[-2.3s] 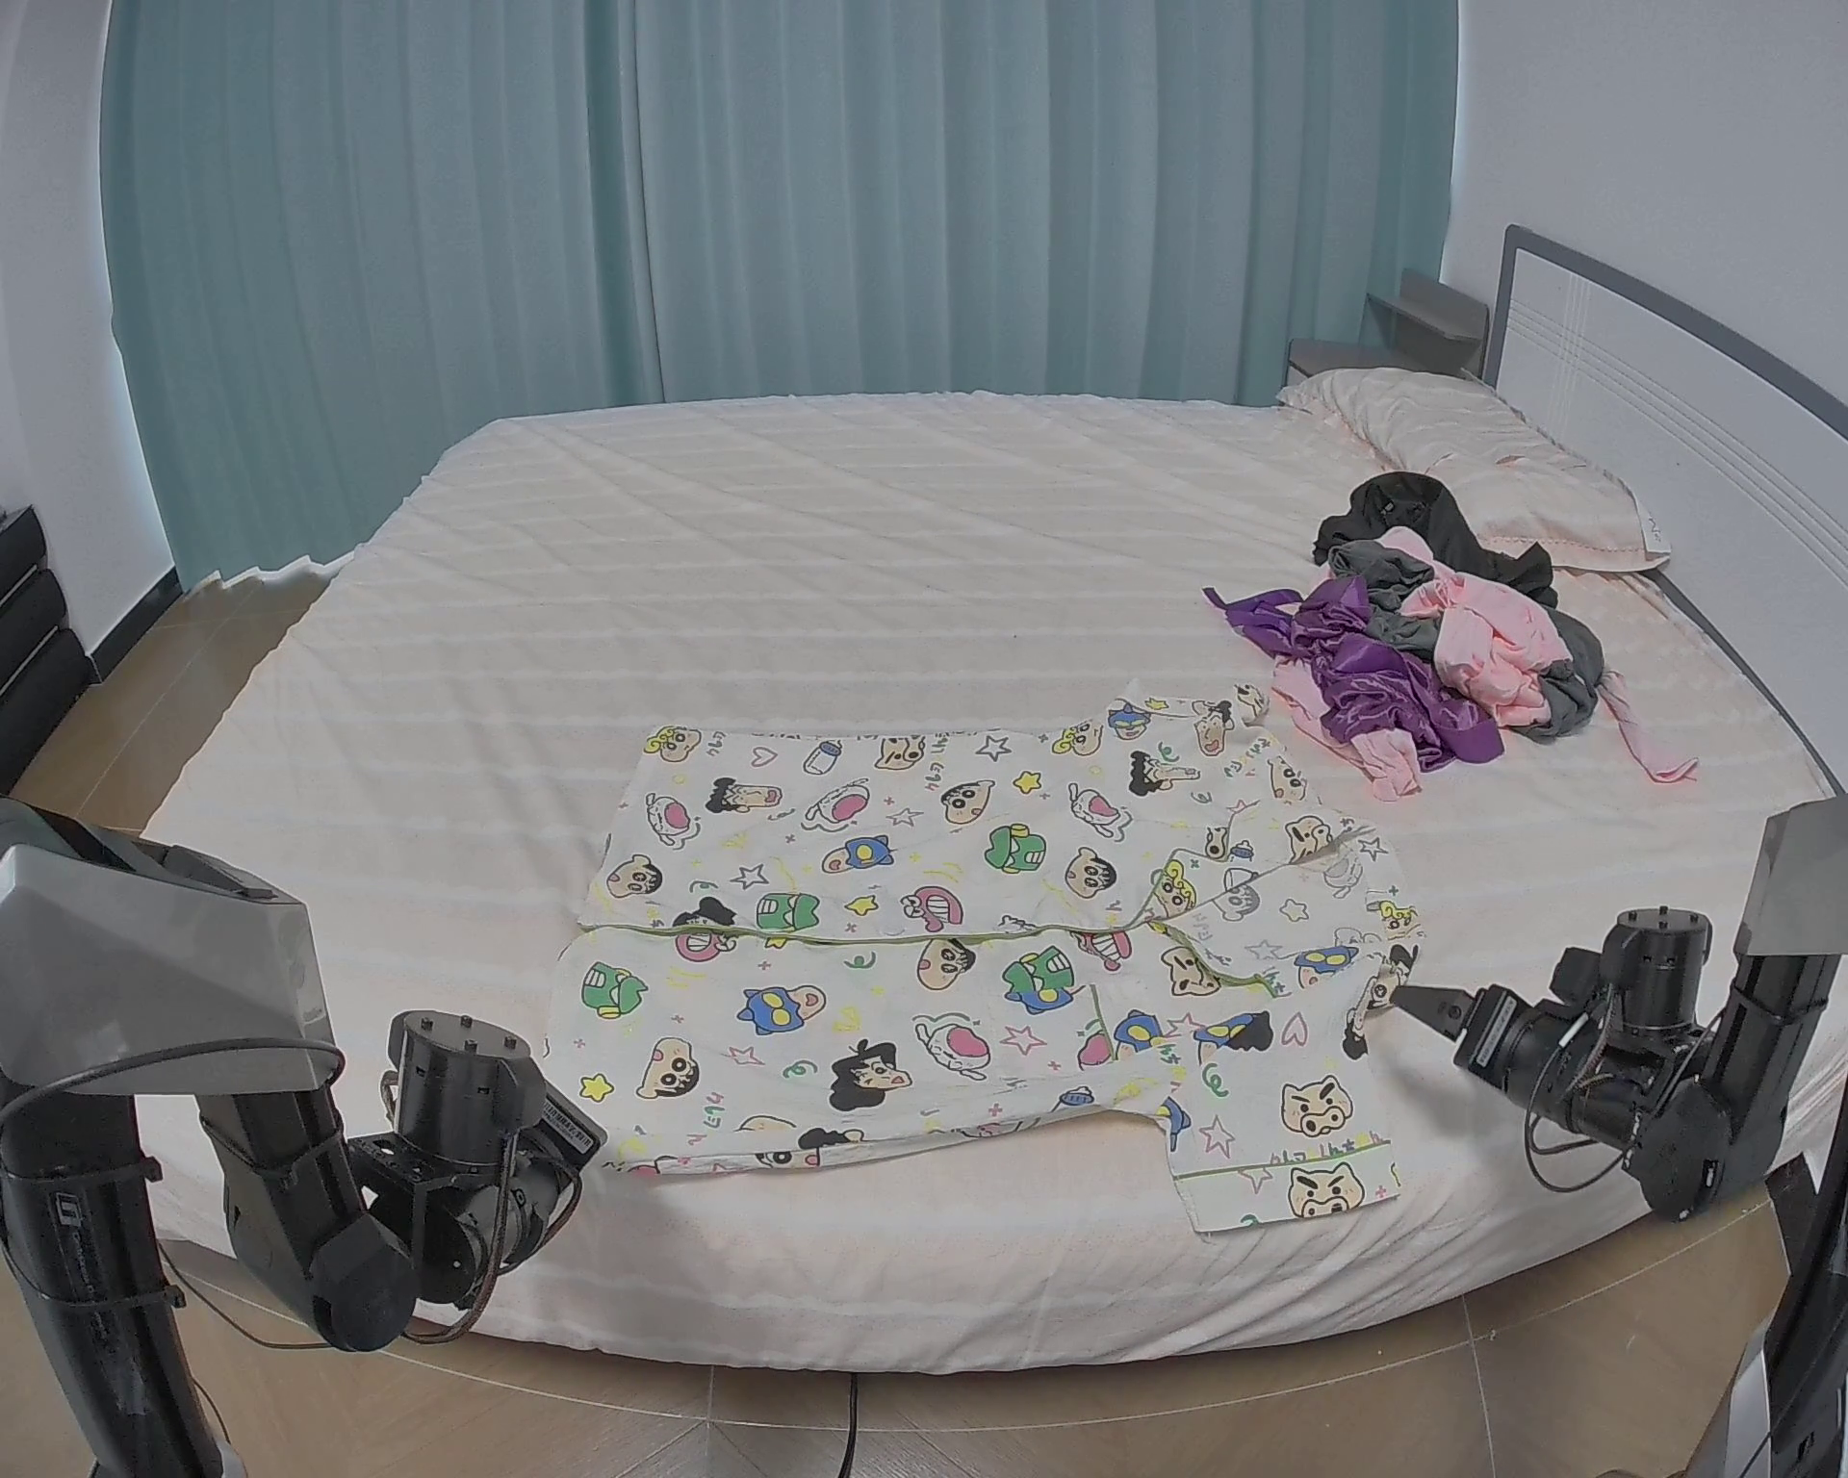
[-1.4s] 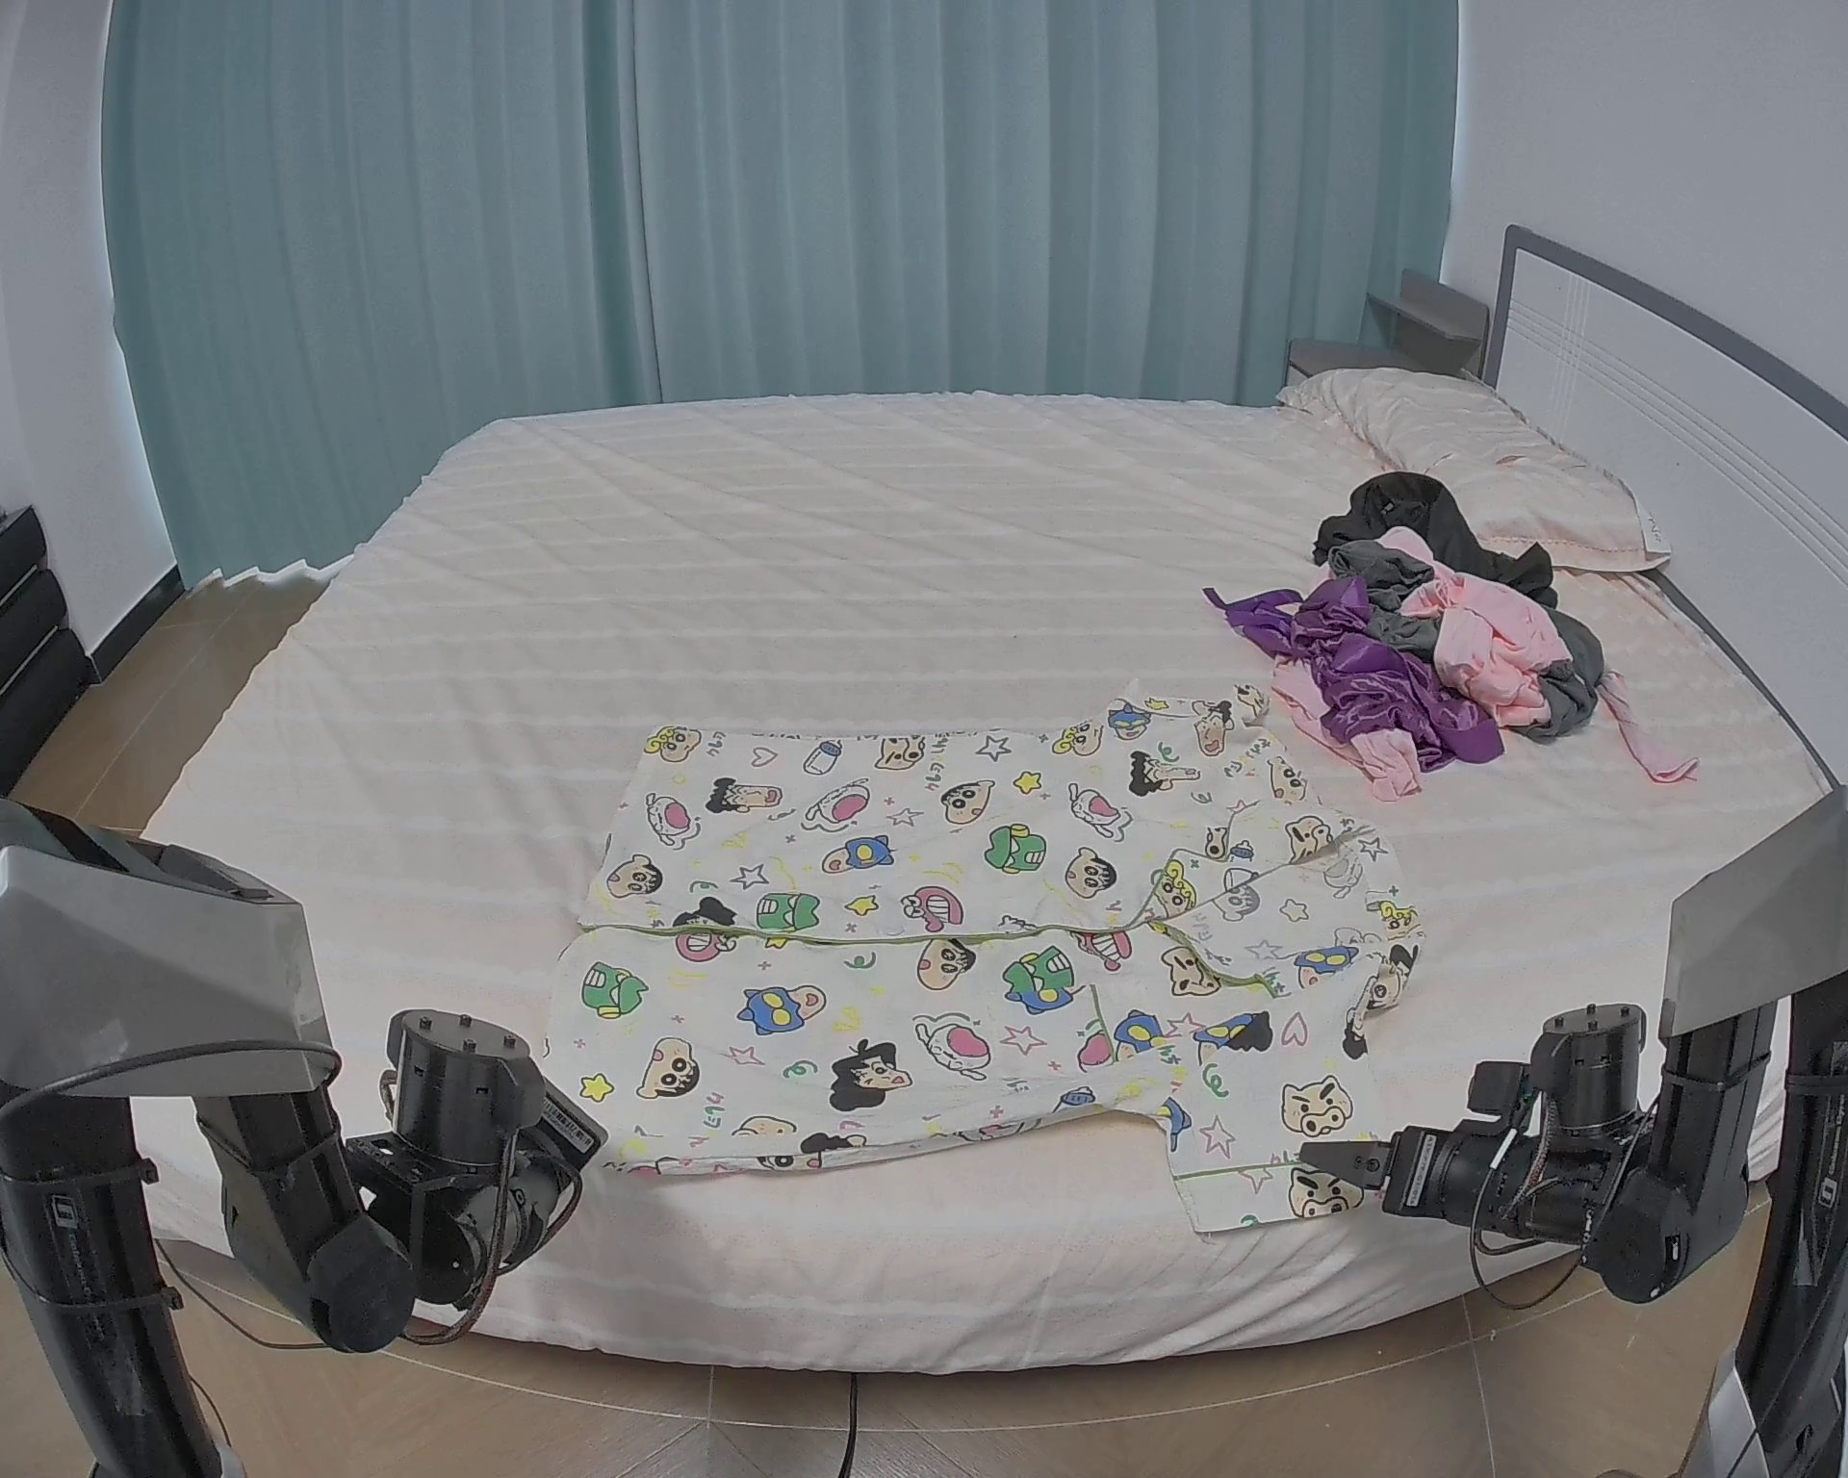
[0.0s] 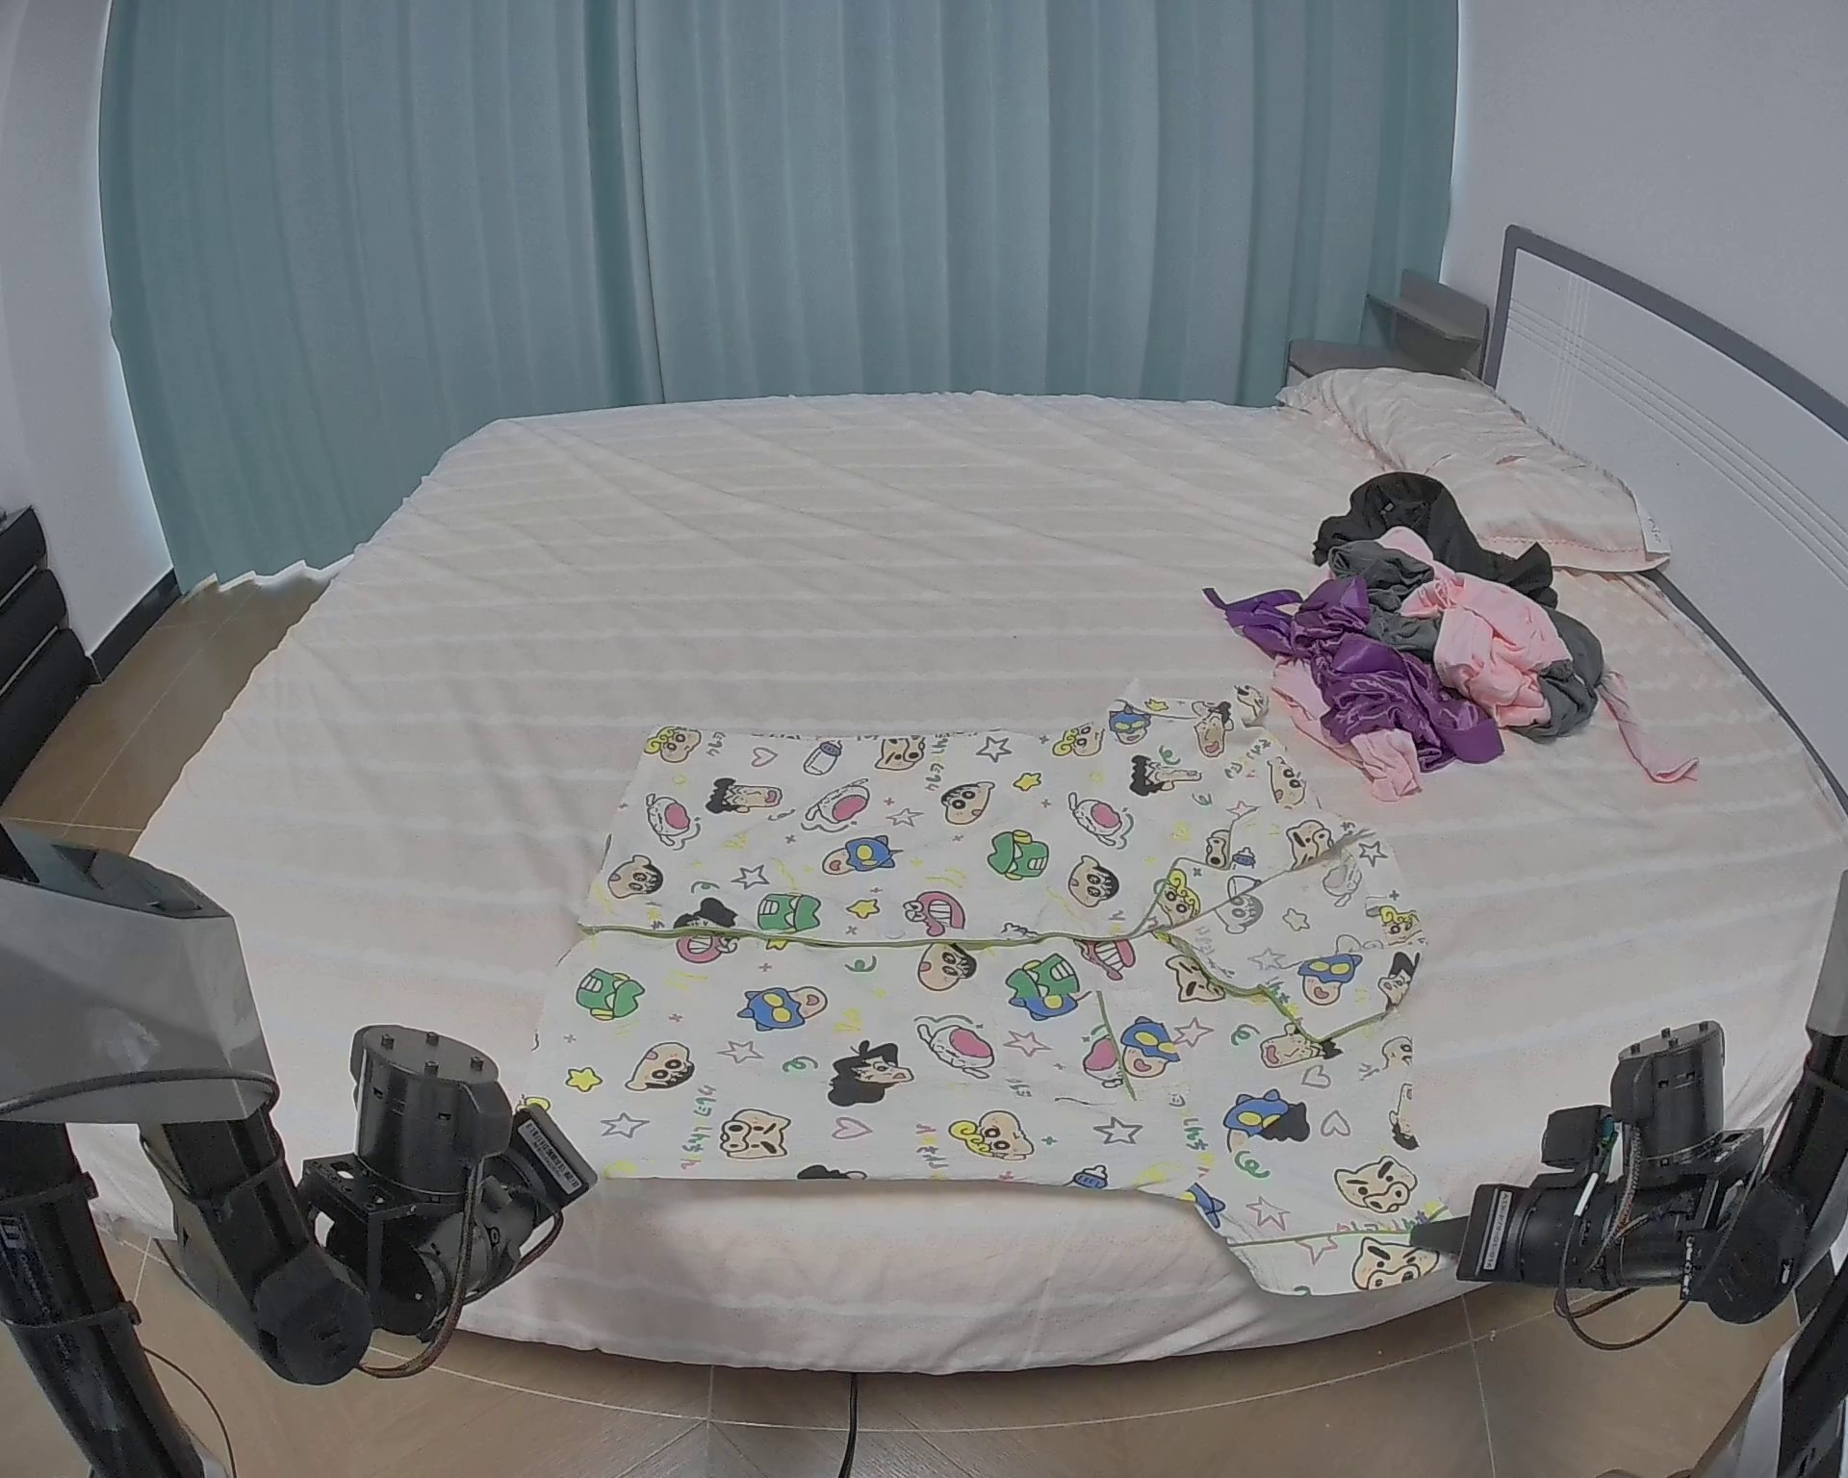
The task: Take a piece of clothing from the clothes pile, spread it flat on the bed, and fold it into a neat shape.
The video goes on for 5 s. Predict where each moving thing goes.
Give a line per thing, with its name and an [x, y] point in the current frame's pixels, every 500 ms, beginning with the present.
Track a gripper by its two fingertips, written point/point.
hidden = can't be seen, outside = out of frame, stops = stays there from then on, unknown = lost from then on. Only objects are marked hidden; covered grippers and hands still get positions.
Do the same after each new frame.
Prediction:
white cartoon-print pajama shirt: [999, 970] [1002, 991] [1002, 1028] [1002, 1048] [1002, 1042] [1016, 1013] [1009, 975] [1005, 972] [1005, 977] [1002, 972] [1002, 960]
robot's left gripper: [546, 1150]/[550, 1147] [543, 1197]/[548, 1194] [525, 1248]/[530, 1245] [529, 1288]/[535, 1286] [548, 1240]/[554, 1238] [576, 1094]/[581, 1091] [573, 986]/[578, 982] [540, 1082]/[546, 1079] [527, 1117]/[533, 1114] [580, 1027]/[585, 1023] [617, 979]/[621, 975]
robot's right gripper: [1417, 1231]/[1422, 1231] [1427, 1262]/[1432, 1262] [1449, 1308]/[1454, 1307] [1471, 1319]/[1477, 1318] [1472, 1279]/[1478, 1279] [1460, 1163]/[1466, 1164] [1433, 1017]/[1438, 1020] [1437, 1033]/[1441, 1036] [1459, 1092]/[1464, 1094] [1432, 1011]/[1437, 1014] [1397, 959]/[1402, 963]

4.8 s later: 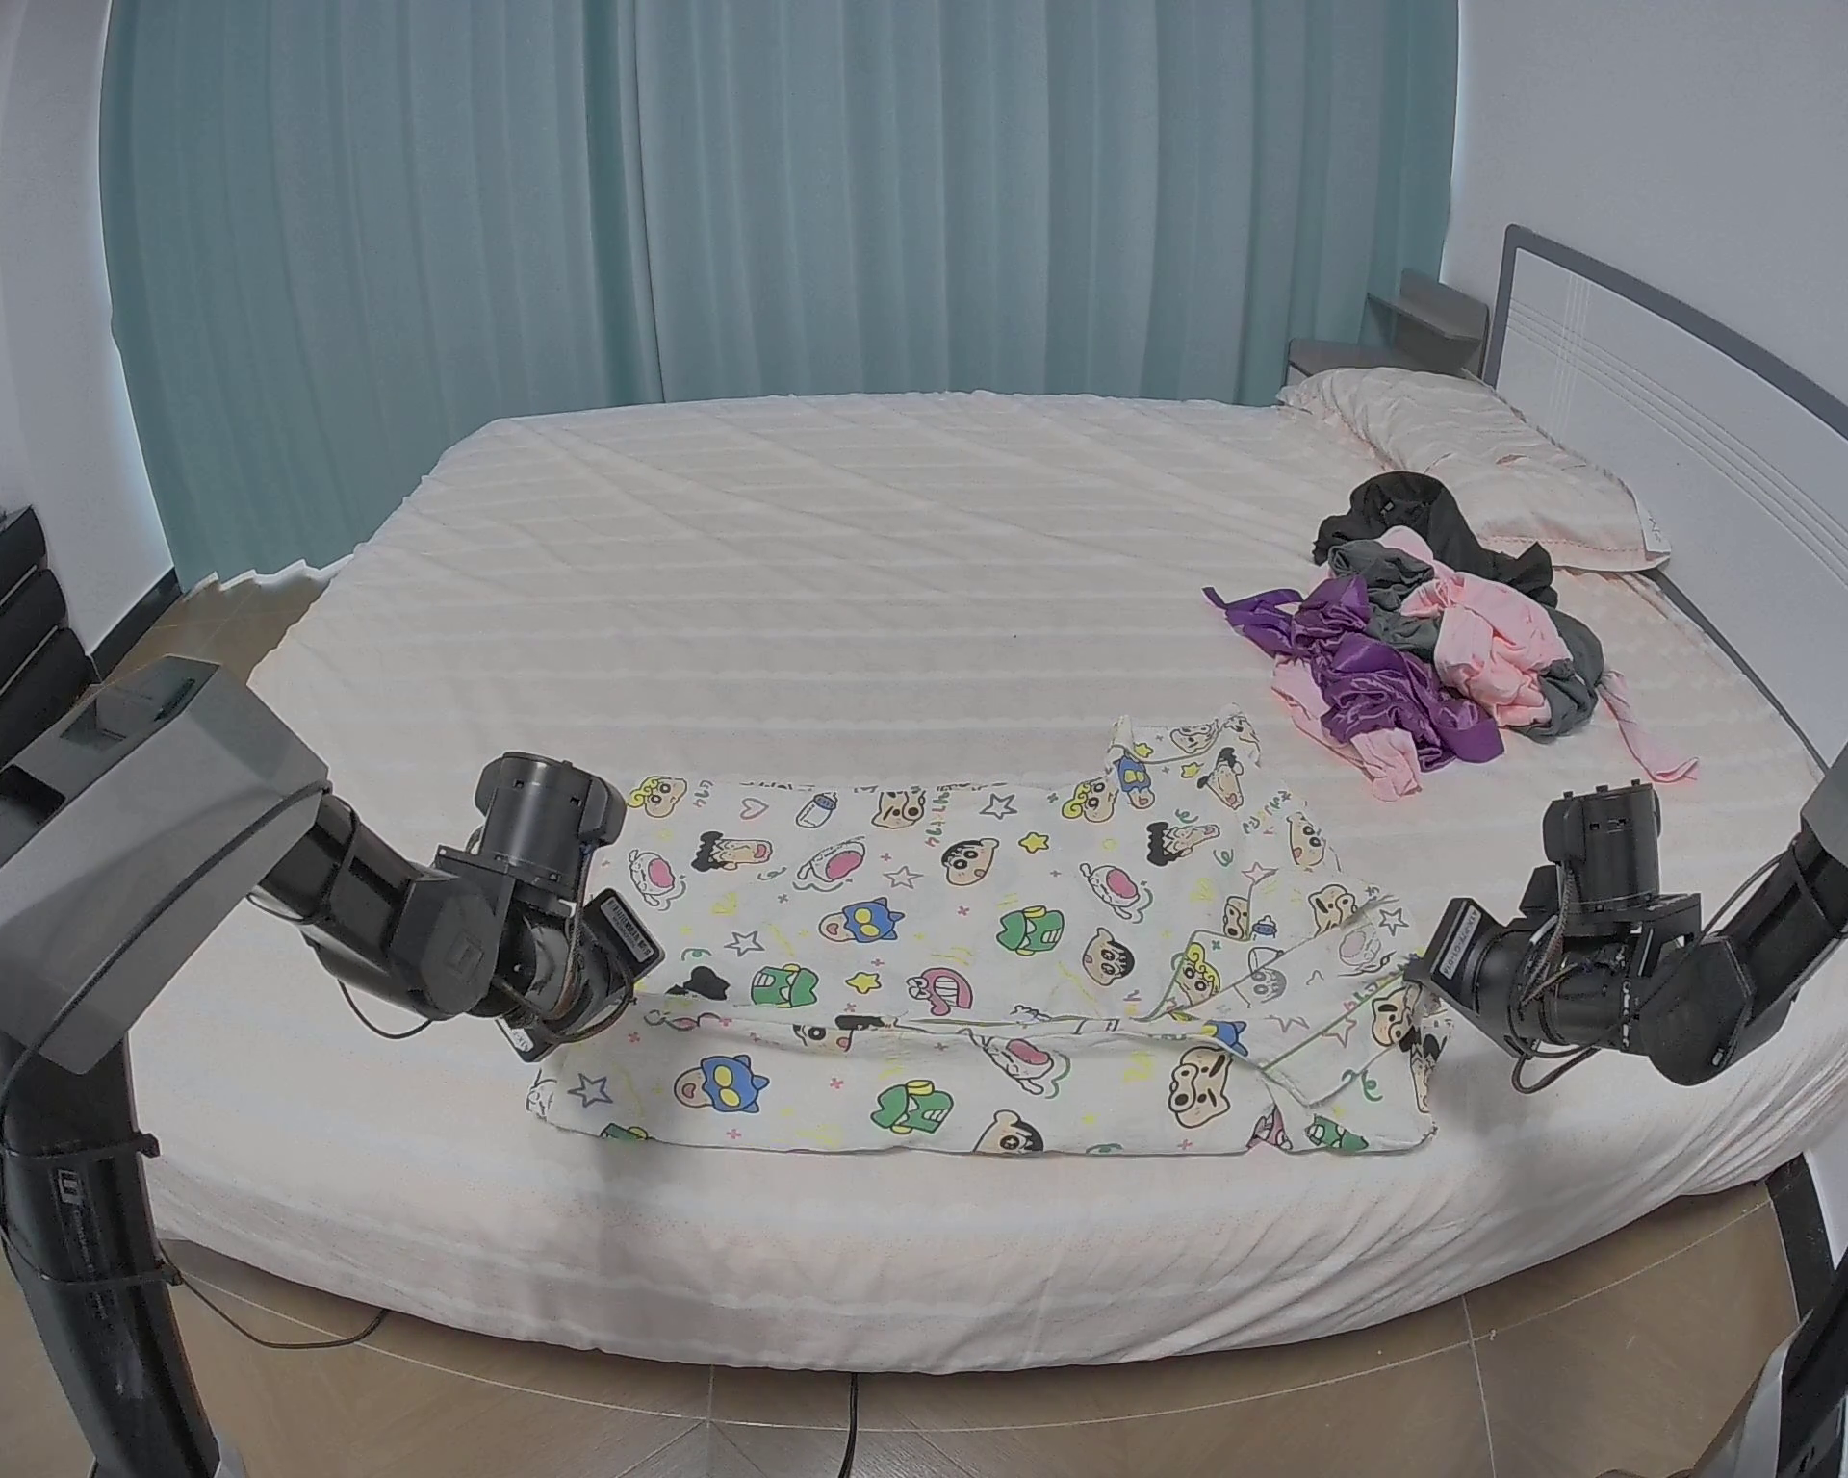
robot's left gripper: [609, 988]/[614, 984] [627, 973]/[631, 970] [624, 975]/[629, 971] [605, 978]/[609, 974] [556, 1020]/[638, 924] [528, 1087]/[602, 975] stops
robot's right gripper: [1411, 972]/[1416, 976] [1380, 947]/[1385, 951] [1364, 937]/[1367, 941] [1351, 912]/[1355, 916] [1329, 866]/[1395, 961] [1322, 879]/[1373, 987] [1333, 927]/[1348, 954] [1362, 935]/[1365, 940] [1384, 988]/[1387, 992] [1358, 1033]/[1386, 1063] [1278, 994]/[1369, 1083]

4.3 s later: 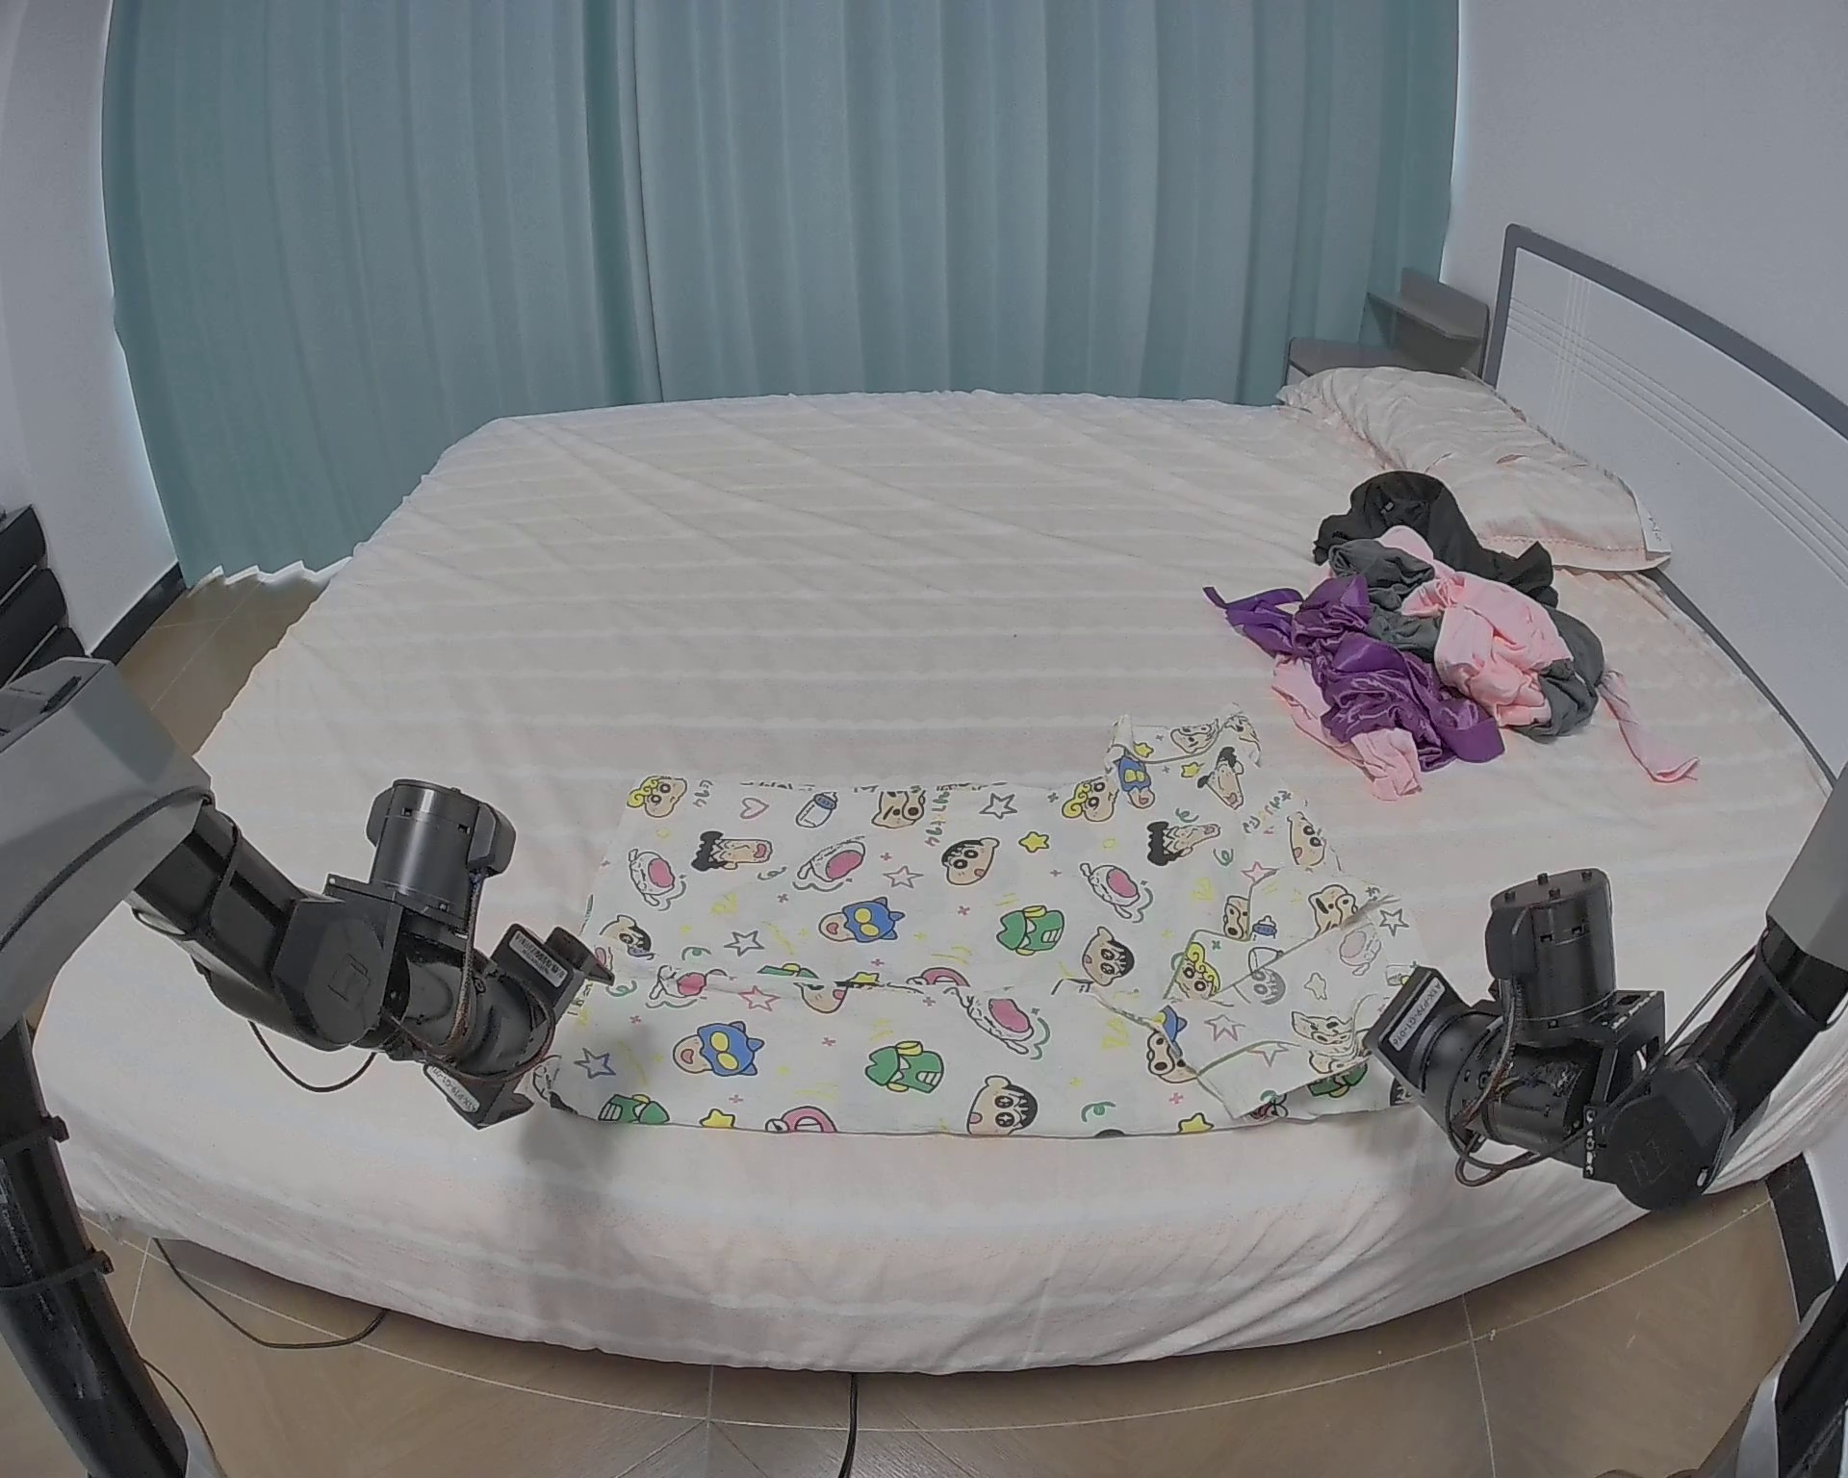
white cartoon-print pajama shirt: [999, 950] [999, 950] [999, 950] [999, 950] [999, 950] [999, 950] [999, 950] [999, 950] [999, 952] [999, 955] [1002, 1022]
robot's right gripper: [1373, 1036]/[1376, 1040] [1323, 1013]/[1409, 1102] [1174, 955]/[1274, 1041] [1043, 963]/[1153, 1038] [1034, 948]/[1139, 1019] [1030, 992]/[1150, 1048] [1127, 984]/[1242, 1036] [1144, 1025]/[1251, 1074] [1226, 996]/[1329, 1054] [1383, 978]/[1464, 1055] [1387, 974]/[1466, 1052]

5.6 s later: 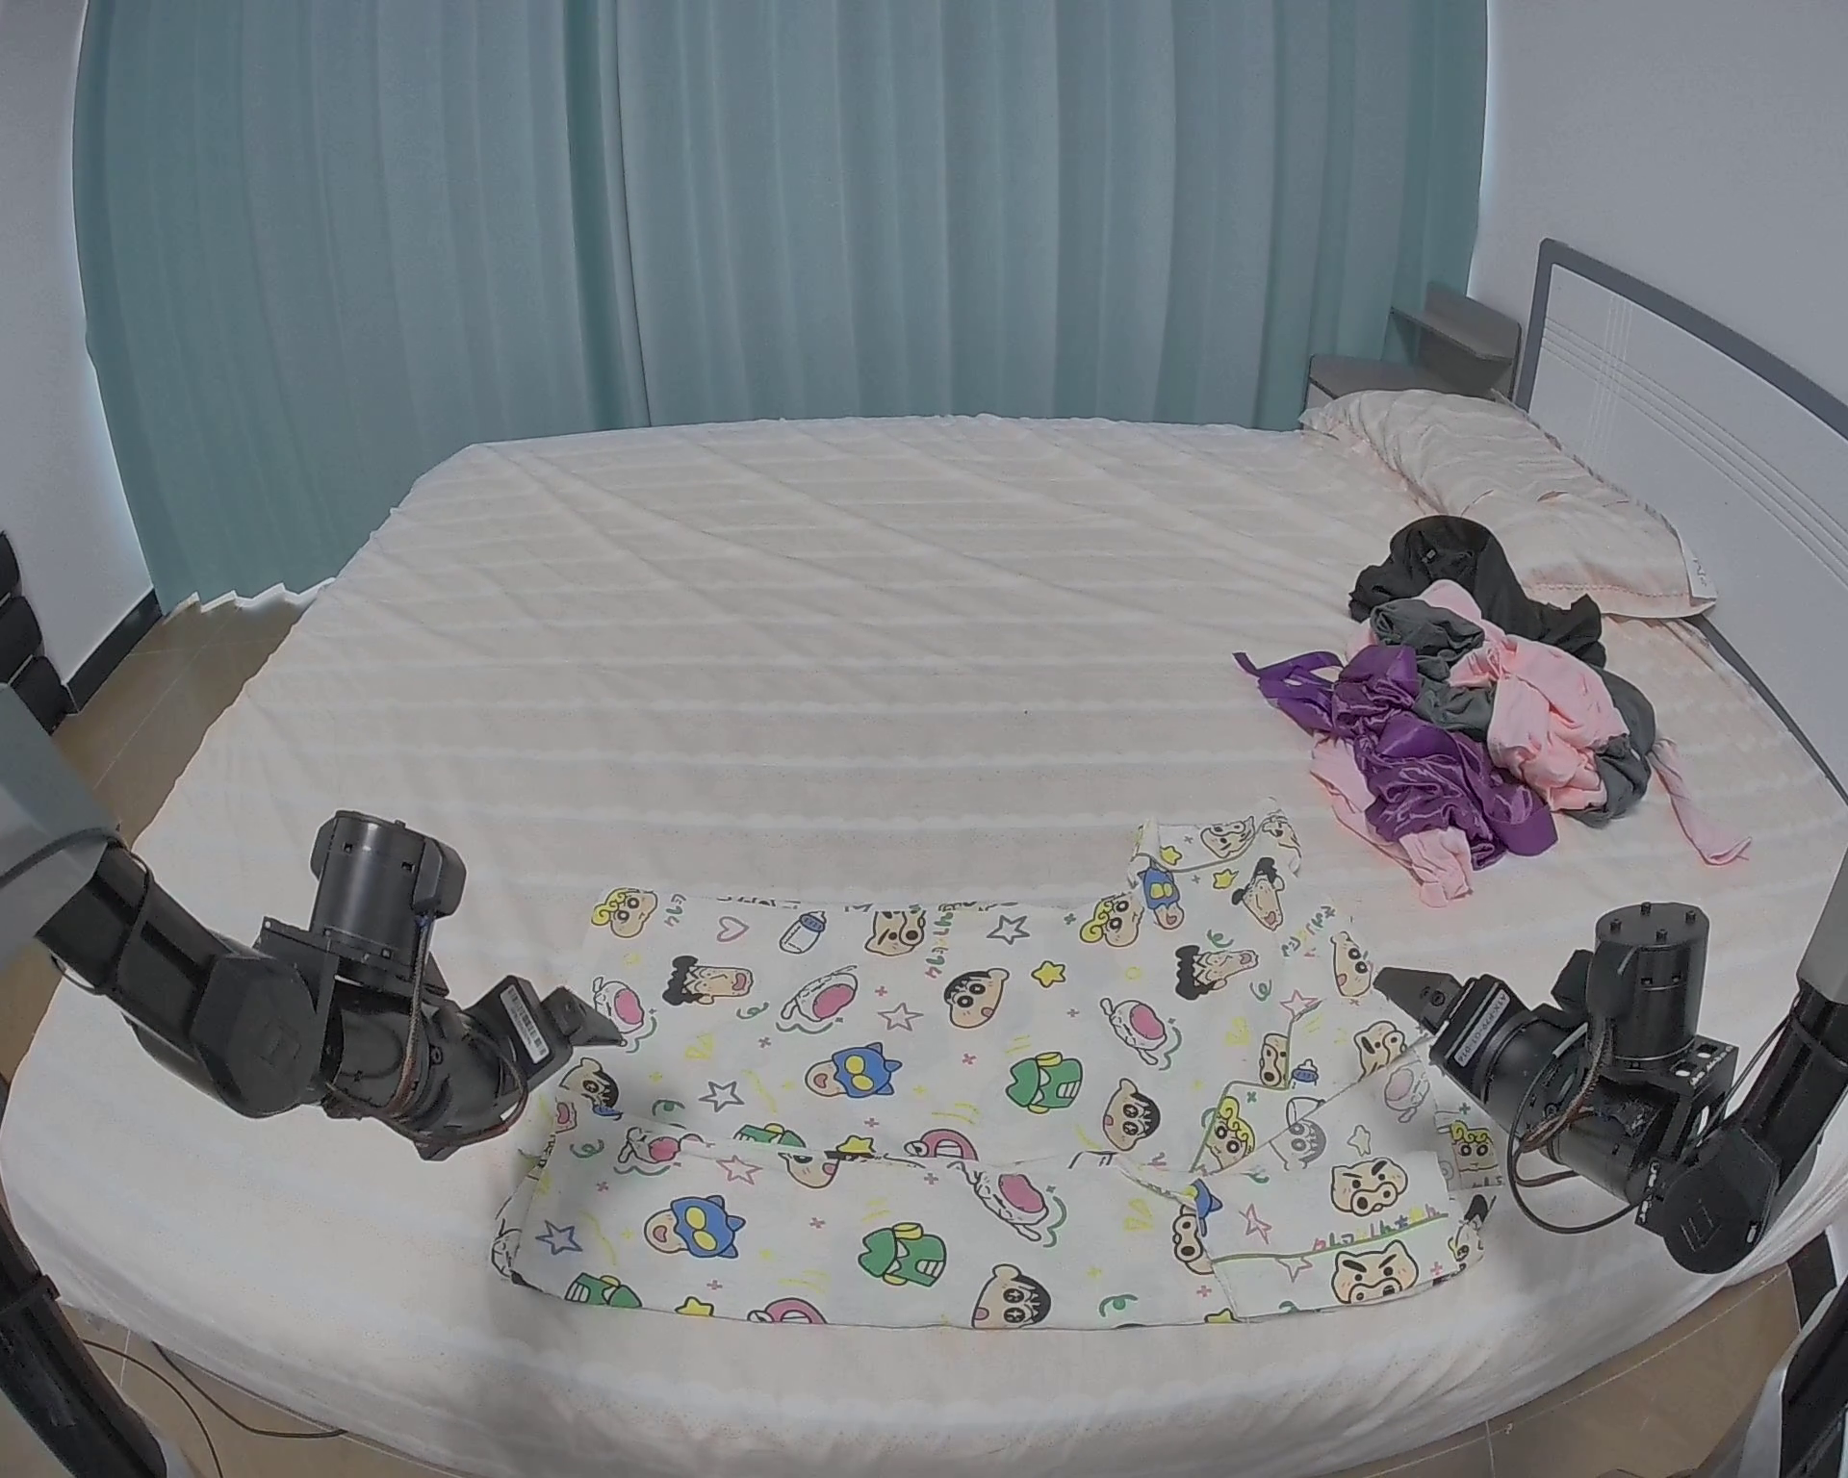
robot's left gripper: [504, 1124]/[612, 1040] [487, 1186]/[608, 1153] [503, 1201]/[589, 1180] [517, 1215]/[523, 1214] [505, 1225]/[511, 1224] [441, 1225]/[572, 1220] [388, 1214]/[519, 1217] [429, 1206]/[554, 1202] [494, 1220]/[616, 1210] [530, 1236]/[541, 1235] [517, 1256]/[523, 1256]
robot's right gripper: [1385, 978]/[1465, 1056] [1367, 1010]/[1448, 1084] [1355, 1029]/[1439, 1100] stops

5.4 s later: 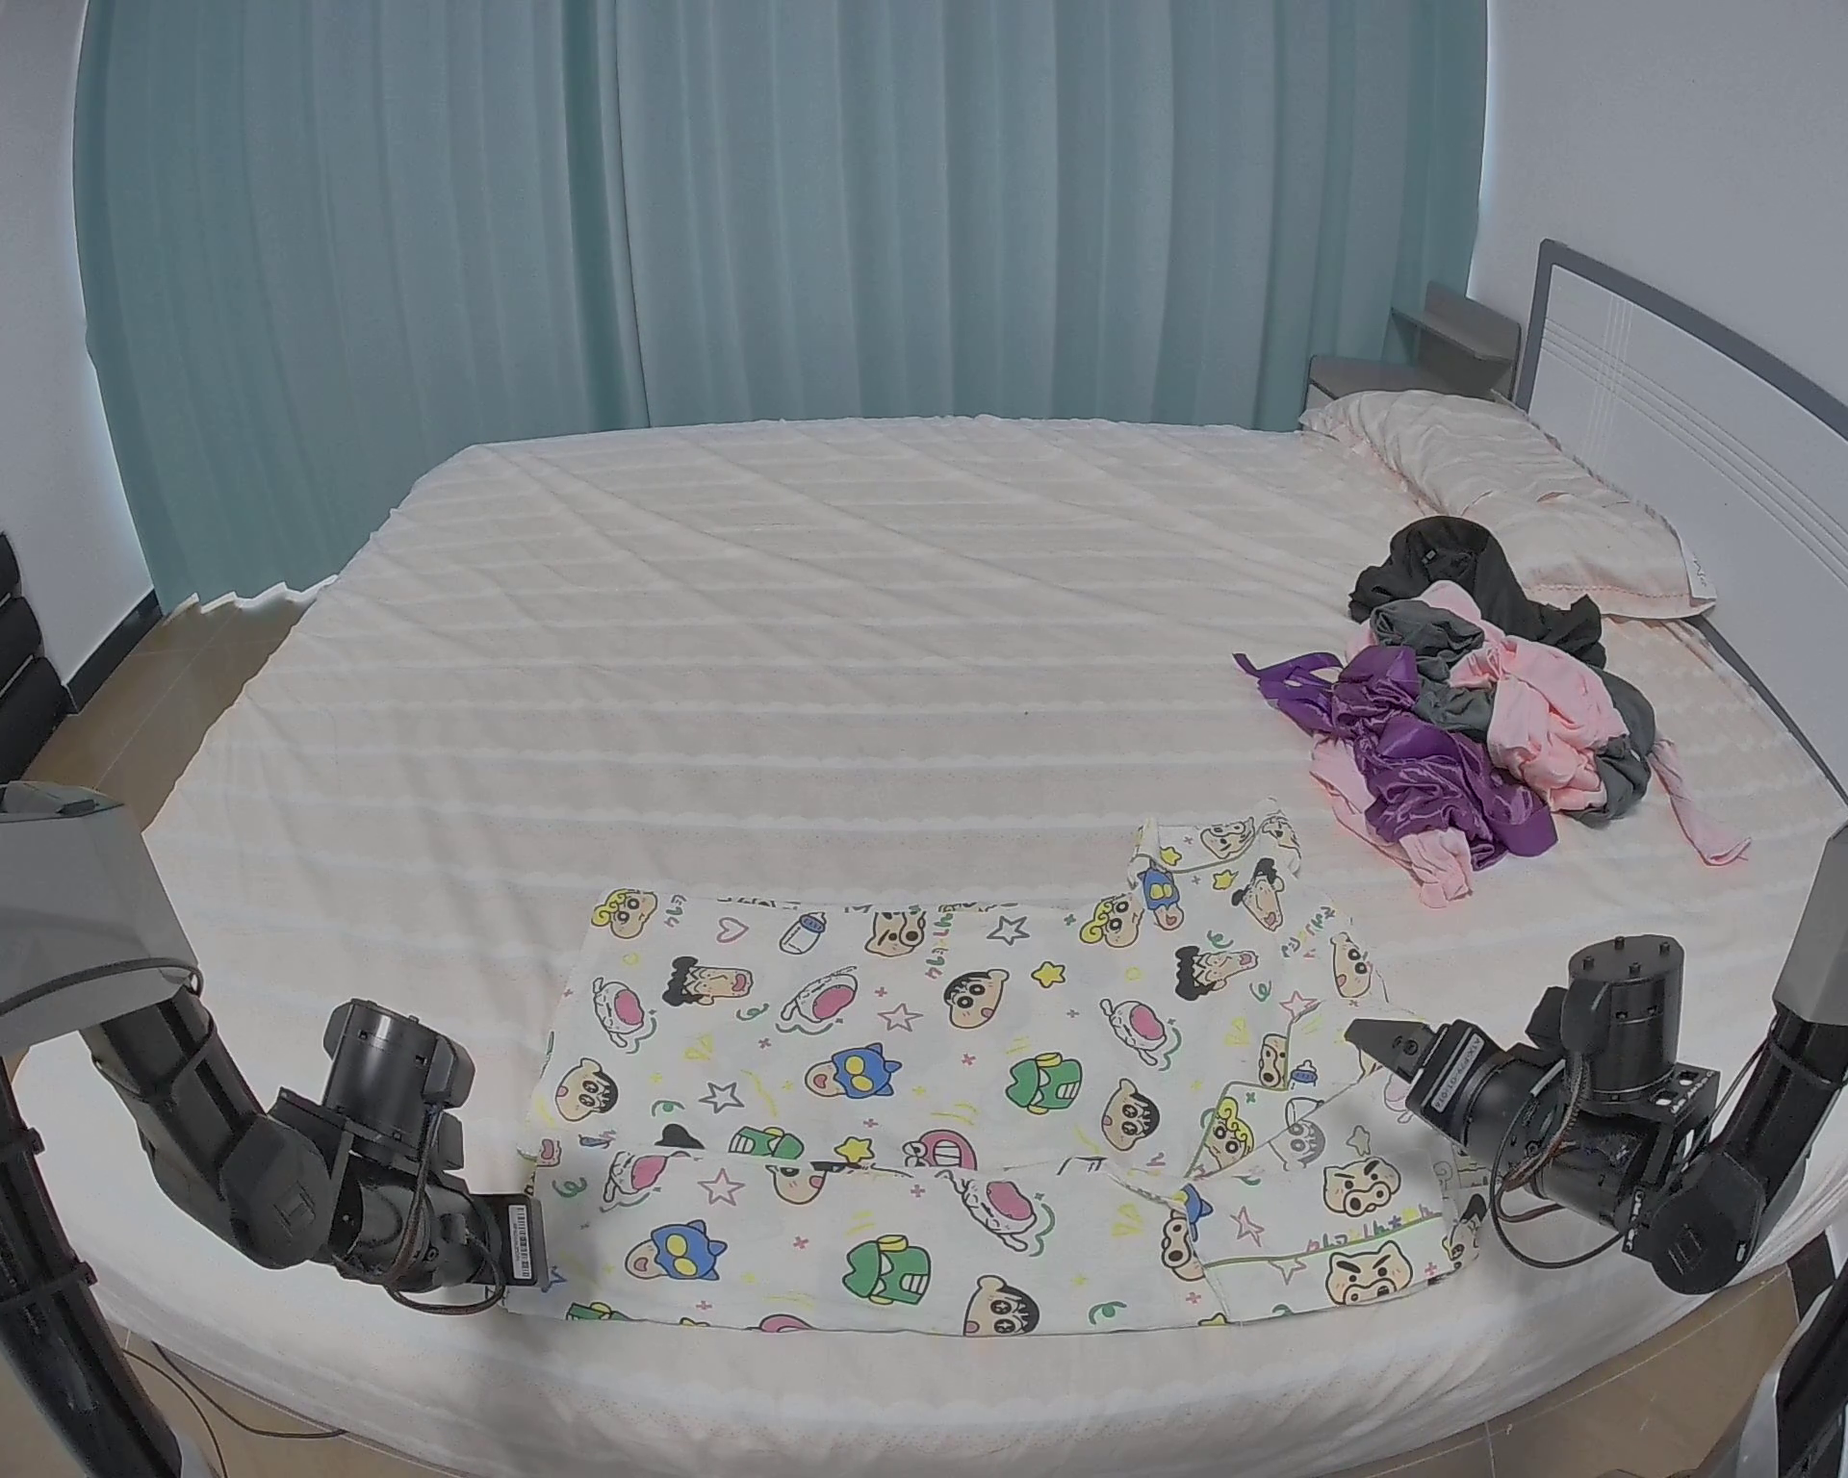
robot's left gripper: [514, 1251]/[523, 1251] [453, 1226]/[583, 1220] [497, 1143]/[612, 1108] [518, 1183]/[635, 1161] [577, 1195]/[584, 1194] [576, 1202]/[582, 1201] [574, 1208]/[580, 1206] [537, 1143]/[543, 1142] [528, 1153]/[534, 1152] [538, 1170]/[543, 1169] [524, 1176]/[567, 1166]
robot's right gripper: [1356, 1030]/[1441, 1099] [1367, 1108]/[1452, 1149] [1376, 1141]/[1457, 1159] [1361, 1170]/[1438, 1186] [1369, 1188]/[1398, 1193] [1394, 1162]/[1397, 1163] [1377, 1131]/[1404, 1137] [1400, 1077]/[1468, 1109] [1417, 1059]/[1483, 1093] stops

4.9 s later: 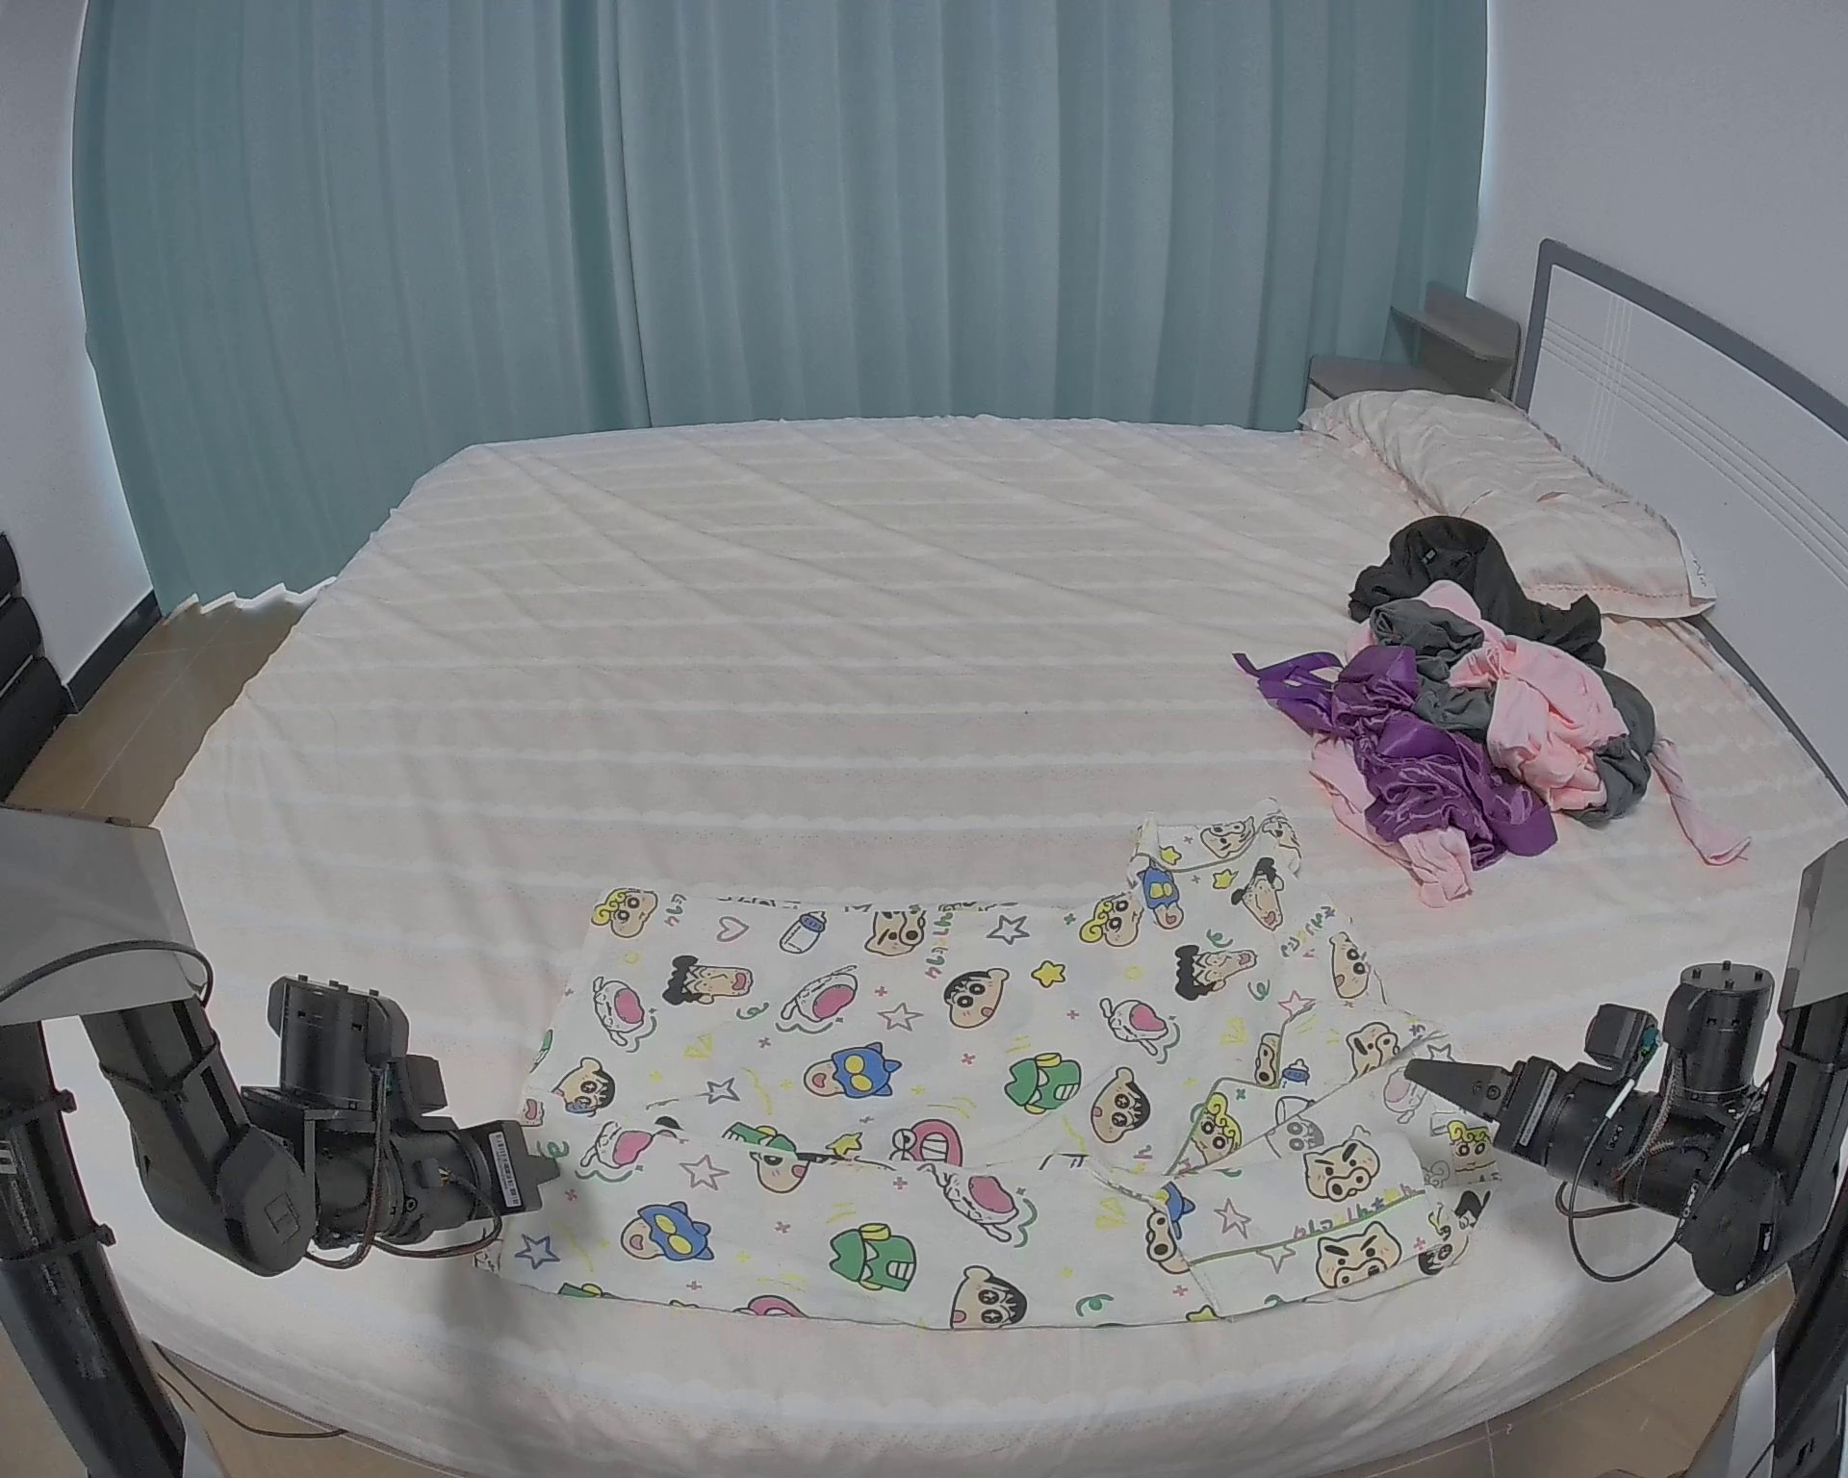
white cartoon-print pajama shirt: [1002, 1106] [1002, 1106] [1002, 1106] [1005, 1162] [1007, 1180] [1008, 1184] [1008, 1184] [999, 1175] stops
robot's left gripper: [537, 1170]/[551, 1168] [477, 1155]/[584, 1129] [456, 1083]/[559, 1043] [458, 1079]/[561, 1039] [491, 978]/[592, 931] [573, 981]/[672, 940] [625, 971]/[631, 969] [602, 919]/[606, 917] [602, 930]/[606, 927] [607, 934]/[611, 931] [593, 918]/[597, 915]
robot's right gripper: [1413, 1067]/[1479, 1101] [1412, 1072]/[1479, 1106] [1412, 1072]/[1478, 1106] [1412, 1071]/[1478, 1105] [1405, 1085]/[1472, 1117] [1393, 1089]/[1460, 1126] [1394, 1080]/[1461, 1116] [1357, 951]/[1435, 999] [1275, 877]/[1366, 926] [1272, 906]/[1279, 909] [1299, 864]/[1303, 867]

